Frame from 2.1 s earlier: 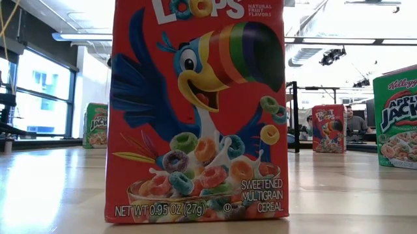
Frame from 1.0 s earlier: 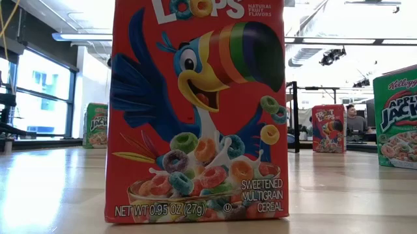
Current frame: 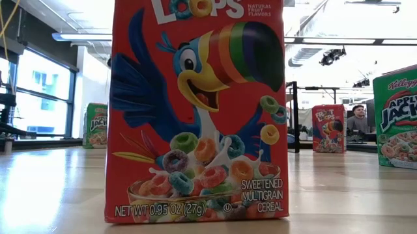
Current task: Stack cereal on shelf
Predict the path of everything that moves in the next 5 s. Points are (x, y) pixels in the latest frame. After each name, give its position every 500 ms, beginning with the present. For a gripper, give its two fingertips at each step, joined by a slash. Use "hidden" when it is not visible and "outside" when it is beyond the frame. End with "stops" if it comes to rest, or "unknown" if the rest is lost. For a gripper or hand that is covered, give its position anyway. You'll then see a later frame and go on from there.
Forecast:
red Froot Loops cereal box: (197, 103) (197, 103) (185, 89) (173, 74) (162, 34) (183, 24) (208, 30) (223, 44) (223, 56) (221, 67) (219, 75)
robot's left gripper: outside outside outside outside outside (150, 5)/outside (147, 11)/(151, 4) (152, 10)/(157, 3) (161, 6)/outside stops
robot's right gripper: outside outside outside/(226, 39) outside/(219, 23) outside outside (217, 12)/(216, 17) (230, 33)/(230, 37) (226, 44)/(227, 47) (225, 56)/(225, 60) (223, 63)/(223, 66)

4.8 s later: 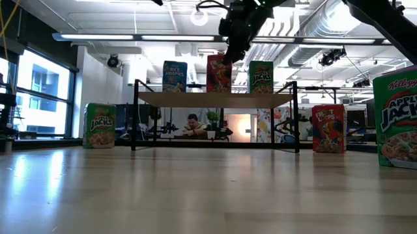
robot's left gripper: (161, 6)/outside (161, 6)/outside (161, 5)/outside (161, 6)/outside (161, 6)/outside (161, 6)/outside (161, 6)/outside (161, 6)/outside (161, 5)/outside (154, 8)/(157, 0) (149, 1)/outside
robot's right gripper: (223, 62)/(223, 66) (222, 65)/(222, 68) (222, 65)/(223, 69) (222, 65)/(222, 70) (222, 66)/(223, 70) (225, 55)/(226, 60) (226, 51)/(226, 56) (233, 30)/(234, 35) (247, 9)/(250, 18) outside/(260, 9) outside

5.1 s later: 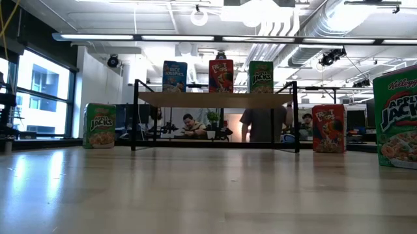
robot's right gripper: outside outside outside outside outside outside outside outside outside (416, 59)/outside (416, 77)/outside

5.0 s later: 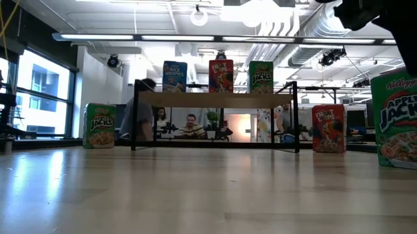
green Apple Jacks cereal box: (401, 117) (400, 117) (400, 117) (400, 112) (394, 92) (348, 56) (299, 37) (271, 35) (270, 42) (270, 54) (267, 67)
robot's right gripper: (416, 77)/outside (414, 80)/outside outside outside (410, 60)/(413, 62) (355, 16)/(357, 21) (297, 3)/(299, 9) (280, 13)/(281, 18) (279, 24)/(279, 27) (278, 39)/(276, 40) (270, 54)/(268, 54)

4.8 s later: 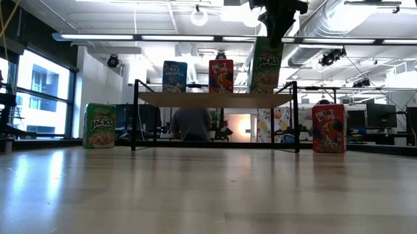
green Apple Jacks cereal box: (267, 65) (267, 70) (266, 70) (266, 70) (266, 70) (265, 70) stops
robot's right gripper: (272, 48)/(269, 48) (271, 56)/(269, 56) (271, 56)/(268, 57) (271, 56)/(268, 57) (271, 57)/(268, 58) (270, 57)/(267, 58) (271, 59)/(268, 59) (272, 60)/(267, 61) (268, 55)/(264, 55) (272, 46)/(269, 46) (275, 35)/(276, 37)

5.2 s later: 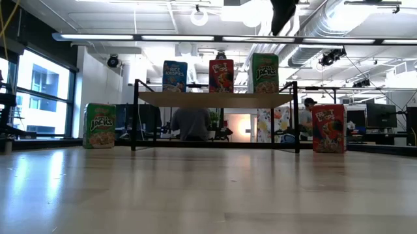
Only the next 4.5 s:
robot's right gripper: (272, 31)/(274, 35) (269, 18)/(272, 27) (267, 12)/(273, 21) (266, 8)/(274, 16) outside outside outside outside outside outside

